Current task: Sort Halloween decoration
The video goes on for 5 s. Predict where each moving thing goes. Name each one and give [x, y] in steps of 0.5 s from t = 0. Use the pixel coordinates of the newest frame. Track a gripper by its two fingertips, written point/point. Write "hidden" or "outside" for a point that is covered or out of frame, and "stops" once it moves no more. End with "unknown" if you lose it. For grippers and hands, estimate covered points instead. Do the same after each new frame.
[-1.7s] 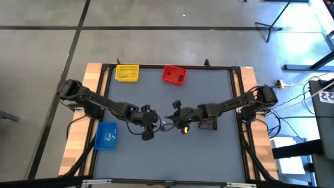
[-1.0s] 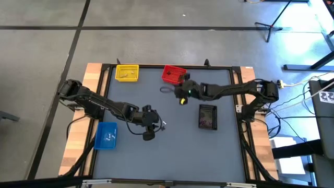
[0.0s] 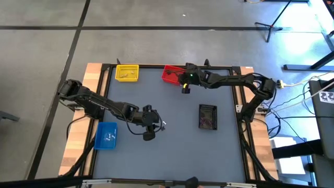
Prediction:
robot's left gripper: [159, 123]/[159, 127] [159, 122]/[159, 125] [165, 120]/[165, 124] [168, 120]/[168, 123] [166, 121]/[166, 125] [165, 121]/[165, 124] [165, 121]/[164, 125] [164, 123]/[164, 123] [164, 123]/[164, 123] [164, 120]/[164, 120] [158, 111]/[158, 111]

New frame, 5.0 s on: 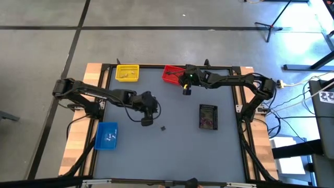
robot's left gripper: [158, 111]/[158, 111] [129, 116]/[129, 116] [115, 123]/[116, 124] [110, 130]/[110, 130] [109, 130]/[109, 131] [106, 128]/[108, 130] [117, 120]/[120, 122] [133, 116]/[135, 120] stops
robot's right gripper: [179, 81]/[179, 77] [179, 81]/[179, 77] [179, 81]/[179, 77] [179, 81]/[180, 77] [179, 81]/[179, 77] [179, 81]/[180, 77] [179, 81]/[179, 78] [172, 97]/[172, 93] [170, 115]/[169, 112] [167, 123]/[166, 118] [166, 129]/[164, 123]

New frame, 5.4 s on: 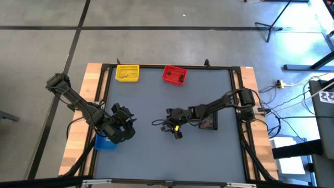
robot's right gripper: [165, 131]/[163, 125] [164, 133]/[162, 127] [164, 132]/[163, 127] [165, 131]/[164, 128] [164, 131]/[163, 128] [162, 130]/[161, 127] [158, 129]/[157, 126] [157, 116]/[156, 113] [159, 91]/[158, 88] [168, 72]/[169, 70] [169, 71]/[170, 68]

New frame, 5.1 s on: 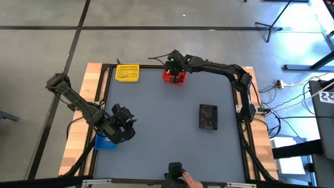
robot's left gripper: [134, 116]/[136, 120] [134, 116]/[136, 120] [134, 116]/[136, 120] [134, 116]/[136, 120] [137, 112]/[139, 115] [156, 104]/[156, 107] [154, 89]/[154, 89] [140, 85]/[140, 85] [133, 92]/[133, 92] [129, 95]/[129, 95] [130, 98]/[130, 98]
robot's right gripper: [169, 71]/[170, 68] [169, 71]/[170, 68] [169, 72]/[170, 67] [169, 72]/[170, 67] [171, 73]/[172, 70] [166, 74]/[166, 73] [172, 77]/[172, 77] [187, 85]/[187, 85] [194, 92]/[194, 92] [203, 101]/[203, 101] [211, 104]/[211, 104]

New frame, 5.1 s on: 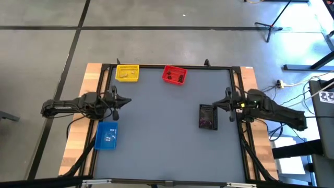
robot's right gripper: [213, 104]/[213, 104] [210, 106]/[210, 106] [210, 105]/[210, 105] [210, 104]/[210, 104] [210, 102]/[210, 102] [209, 99]/[209, 99] stops

